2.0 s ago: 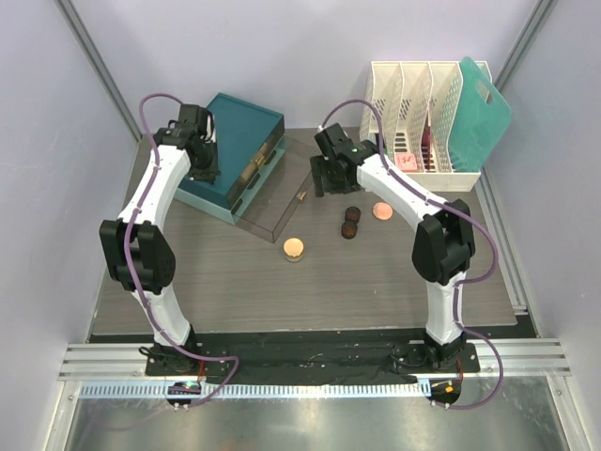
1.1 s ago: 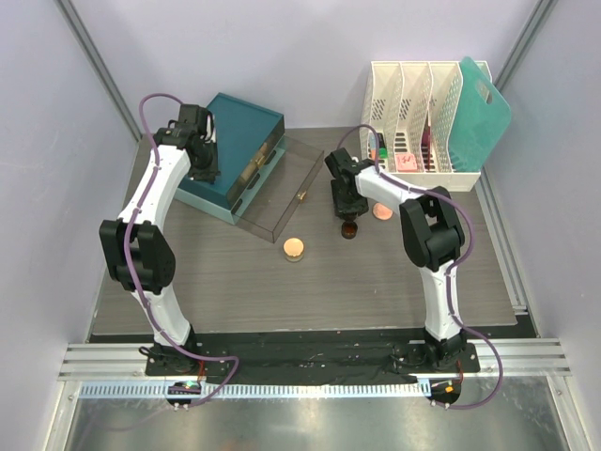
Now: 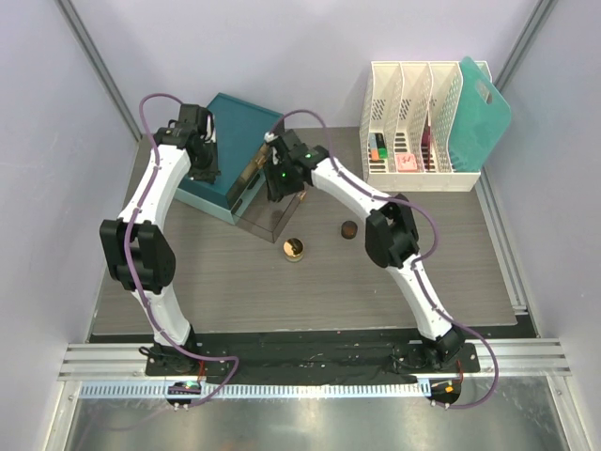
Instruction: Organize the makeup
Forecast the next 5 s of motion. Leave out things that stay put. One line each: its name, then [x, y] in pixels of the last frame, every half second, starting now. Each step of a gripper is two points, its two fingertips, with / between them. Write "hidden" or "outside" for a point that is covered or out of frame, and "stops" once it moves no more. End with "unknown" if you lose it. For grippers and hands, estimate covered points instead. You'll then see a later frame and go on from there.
dark brown jar: [349, 229] [349, 229] [349, 229] [349, 229] [350, 229] [354, 227] [356, 227] [358, 226] [354, 223] [350, 218] [335, 199]
robot's right gripper: [272, 197]/[285, 193] [266, 205]/[282, 201] [286, 195]/[307, 190] [327, 224]/[350, 218] [333, 229]/[357, 224] [338, 227]/[361, 222] [339, 225]/[363, 222] [334, 219]/[358, 217] [345, 220]/[371, 218] [350, 228]/[364, 227] [329, 194]/[343, 193]

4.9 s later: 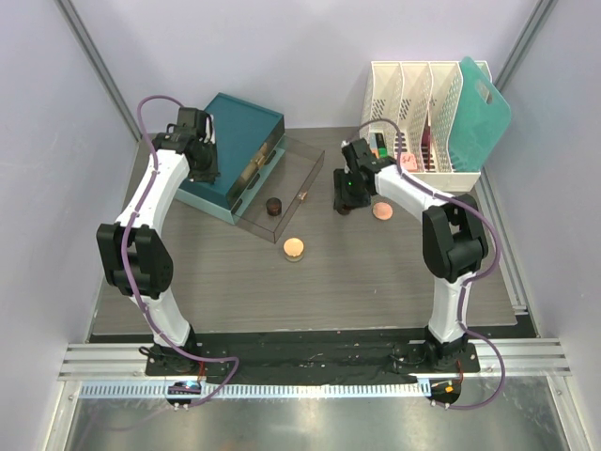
dark brown jar: [344, 207] [304, 179] [288, 193] hidden hidden hidden hidden hidden [295, 195] stops
gold-lidded cream jar: [294, 249] [294, 249] [294, 249] [294, 249] [294, 249] [294, 249] [291, 249] hidden hidden [264, 203] [252, 197]
robot's right gripper: [337, 208]/[351, 208] [284, 183]/[297, 181] [270, 195]/[290, 192] [283, 195]/[306, 189] [285, 256]/[307, 241] [284, 264]/[307, 247] [284, 257]/[298, 247] [266, 204]/[282, 193] [261, 207]/[277, 200] [266, 198]/[292, 189] [351, 185]/[378, 183]

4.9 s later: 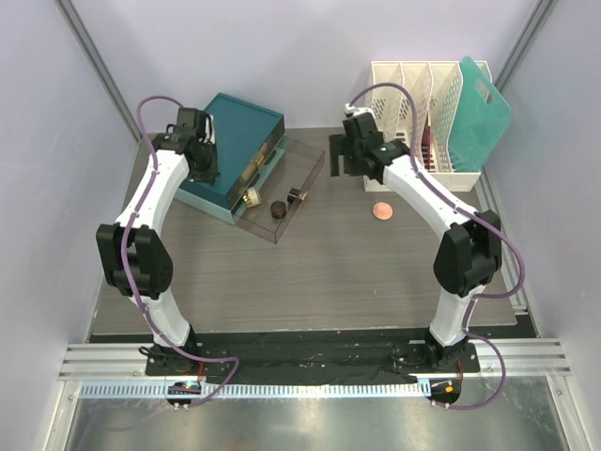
dark brown jar: [278, 210] [278, 210] [278, 210] [278, 210] [278, 210] [278, 210] [278, 210] [278, 210] [270, 205] [251, 196] hidden
dark brown jar: [295, 195] [295, 195] [295, 195] [295, 195] [295, 195] [295, 195] [295, 195] [295, 195] [286, 191] [264, 183] hidden
gold-lidded cream jar: [252, 197] [252, 197] [256, 208] [264, 219] [266, 222] [266, 222] [266, 222] [266, 222] [258, 218] [239, 208] hidden
pink round makeup puff: [382, 211] [382, 211] [383, 210] [351, 184] [301, 172] [276, 188] [271, 196] [271, 196] [264, 193] hidden hidden
clear drawer with gold knob: [280, 189] [280, 189] [280, 189] [280, 189] [280, 189] [280, 189] [280, 189] [280, 189] [272, 185] [253, 177] [241, 172]
robot's right gripper: [336, 170]/[365, 168] [363, 207]/[387, 207] [382, 213]/[382, 213] [355, 201]/[355, 201] [292, 159]/[292, 159] [279, 177]/[296, 178] [321, 180]/[321, 180] [319, 201]/[319, 201] [301, 197]/[301, 197] [277, 190]/[277, 190] [259, 186]/[260, 187]

